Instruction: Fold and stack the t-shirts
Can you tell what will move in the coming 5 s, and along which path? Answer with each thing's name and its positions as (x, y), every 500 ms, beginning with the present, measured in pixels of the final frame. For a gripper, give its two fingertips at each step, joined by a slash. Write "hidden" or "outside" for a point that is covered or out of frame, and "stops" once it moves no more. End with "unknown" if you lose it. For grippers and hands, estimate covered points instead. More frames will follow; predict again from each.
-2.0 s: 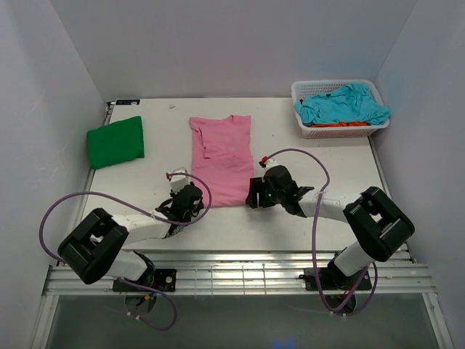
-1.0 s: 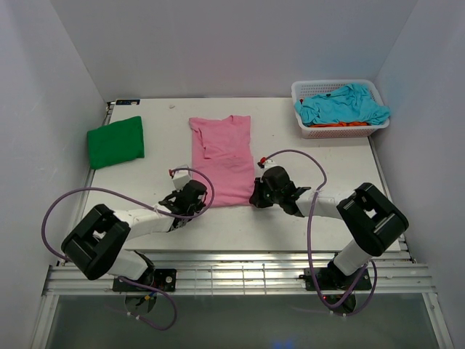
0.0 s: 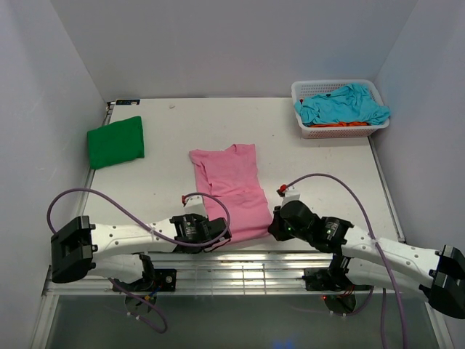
pink t-shirt: (232, 194) (230, 187) (227, 179) (226, 173) (227, 169) (226, 166) (225, 162) stops
robot's left gripper: (205, 238)/(206, 238) (195, 227)/(196, 226) (193, 201)/(194, 201) (192, 181)/(193, 181) (194, 161)/(194, 161) (194, 159)/(195, 159) (197, 152)/(198, 152) (186, 137)/(204, 132) (216, 148)/(216, 148) (225, 174)/(225, 174) (225, 174)/(225, 174)
robot's right gripper: (270, 228)/(270, 228) (259, 210)/(259, 210) (254, 178)/(254, 178) (253, 169)/(253, 169) (252, 155)/(252, 155) (252, 153)/(252, 153) (252, 148)/(252, 148) (244, 142)/(259, 138) (250, 131)/(250, 131) (236, 159)/(236, 159) (231, 158)/(231, 158)

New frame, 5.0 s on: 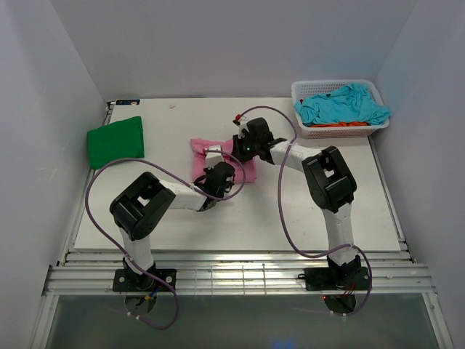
robot's left gripper: (225, 174)/(225, 174) (220, 181)/(220, 181) (223, 183)/(223, 183) (222, 148)/(222, 148) (207, 155)/(207, 155) (204, 146)/(204, 146) (198, 151)/(198, 151) (198, 151)/(198, 151) (198, 150)/(198, 150) (176, 123)/(194, 116) (179, 159)/(194, 154)
robot's right gripper: (231, 158)/(231, 158) (226, 142)/(226, 142) (238, 147)/(238, 147) (235, 133)/(235, 133) (231, 148)/(231, 148) (229, 148)/(229, 148) (234, 147)/(234, 147) (241, 150)/(241, 150) (245, 151)/(245, 151) (251, 138)/(260, 136) (243, 152)/(243, 152)

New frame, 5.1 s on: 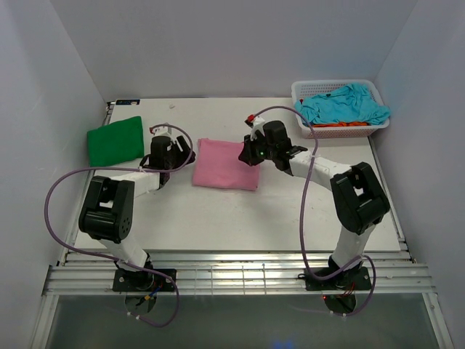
pink t-shirt: (227, 164) (228, 165) (230, 167) (230, 167) (231, 167) (235, 167) (239, 168) (237, 168) (216, 163) (185, 147) (160, 132)
robot's left gripper: (180, 159)/(195, 154) (188, 163)/(201, 159) (189, 173)/(202, 169) (199, 170)/(210, 166) (215, 169)/(225, 166) (221, 166)/(232, 163) (231, 166)/(238, 165) (229, 167)/(229, 167) (201, 159)/(202, 158) (174, 140)/(175, 140) (154, 123)/(155, 123)
robot's right gripper: (239, 158)/(239, 158) (230, 176)/(230, 176) (233, 177)/(233, 177) (234, 178)/(234, 178) (234, 178)/(234, 178) (234, 179)/(234, 179) (233, 179)/(233, 179) (234, 183)/(239, 180) (253, 180)/(262, 176) (258, 199)/(267, 194) (255, 200)/(264, 195)

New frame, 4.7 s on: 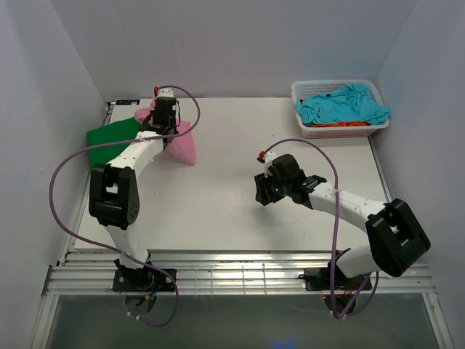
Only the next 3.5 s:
pink t-shirt: (170, 135) (151, 129) (137, 124) (128, 122) (122, 123) (121, 133) (117, 135) (113, 137)
robot's left gripper: (164, 128)/(165, 128) (146, 121)/(147, 121) (134, 111)/(136, 111) (122, 112)/(124, 112) (113, 110)/(115, 110) (112, 131)/(114, 131) (97, 135)/(103, 134) (58, 117)/(78, 105)

